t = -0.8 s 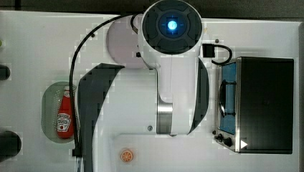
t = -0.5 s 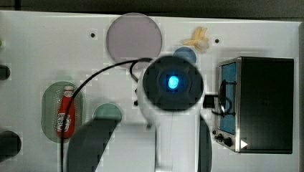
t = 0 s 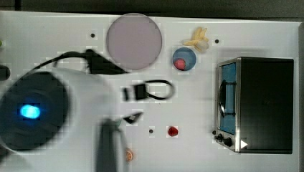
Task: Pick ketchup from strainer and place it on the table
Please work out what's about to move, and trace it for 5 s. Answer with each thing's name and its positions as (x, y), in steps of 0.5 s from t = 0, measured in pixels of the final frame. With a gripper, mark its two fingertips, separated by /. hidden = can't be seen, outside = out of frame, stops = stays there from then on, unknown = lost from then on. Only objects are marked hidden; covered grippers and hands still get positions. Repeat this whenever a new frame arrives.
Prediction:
red ketchup bottle: hidden (66, 113) (66, 113) (66, 113) (66, 113) (65, 111) (64, 110) (51, 108) hidden hidden hidden
gripper: (130, 108)/(101, 89) (70, 118)/(42, 113) (48, 122)/(21, 120) (63, 121)/(40, 120) (75, 125)/(55, 123) (71, 120)/(54, 118) (69, 119)/(56, 118) (58, 122)/(42, 119) (36, 110)/(17, 106) (73, 78)/(55, 70) (149, 63)/(134, 54)

